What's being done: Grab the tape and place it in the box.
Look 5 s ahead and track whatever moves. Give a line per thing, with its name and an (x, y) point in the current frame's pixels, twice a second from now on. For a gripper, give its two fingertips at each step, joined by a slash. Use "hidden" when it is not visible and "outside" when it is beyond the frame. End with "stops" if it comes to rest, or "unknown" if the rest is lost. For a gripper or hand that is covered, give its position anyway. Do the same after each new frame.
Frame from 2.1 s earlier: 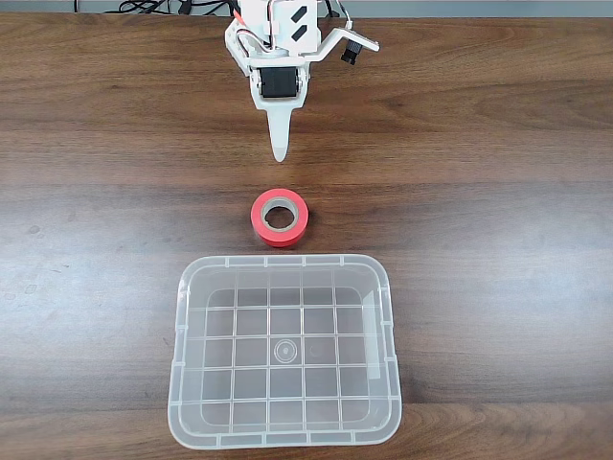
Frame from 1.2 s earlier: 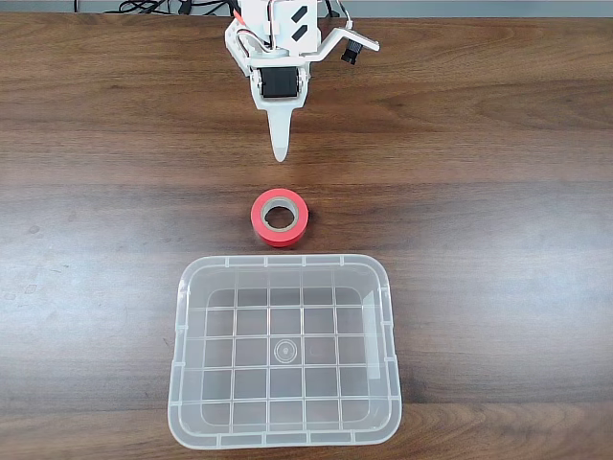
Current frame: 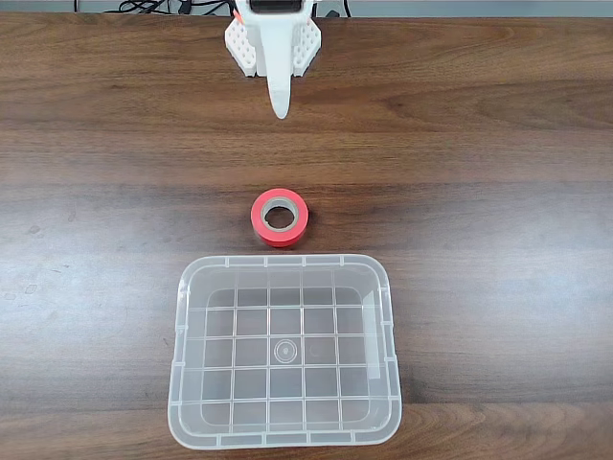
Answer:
red tape roll: (280, 218) (280, 218) (280, 218) (280, 218) (280, 218) (280, 218) (279, 214) (279, 210) (275, 199) (271, 182) (282, 214)
gripper: (281, 124)/(281, 124) (286, 182)/(286, 182) (277, 188)/(277, 188) (267, 191)/(267, 191) (267, 187)/(268, 196) (267, 192)/(269, 203) (271, 197)/(275, 208) (273, 197)/(274, 202) (270, 189)/(271, 194) (265, 169)/(267, 173) (283, 189)/(284, 193)

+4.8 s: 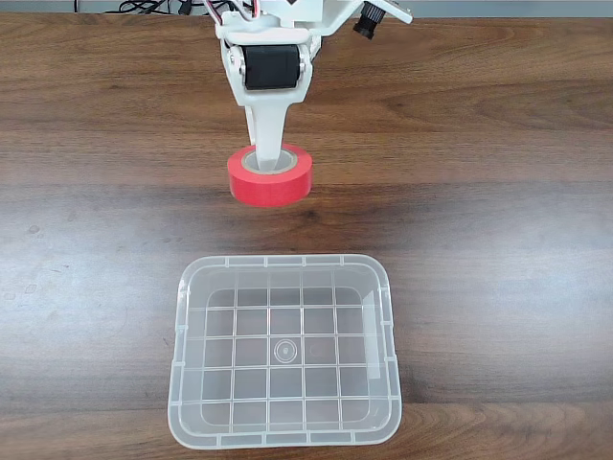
red tape roll: (270, 174) (300, 274) (299, 343) (293, 367) stops
gripper: (264, 170)/(266, 174) (294, 256)/(296, 261) (295, 319)/(297, 325) (295, 321)/(298, 332) (295, 319)/(299, 335) (295, 293)/(295, 294) (297, 126)/(297, 126) (284, 60)/(284, 60) (284, 129)/(284, 129) (284, 149)/(284, 149) (277, 154)/(277, 154)

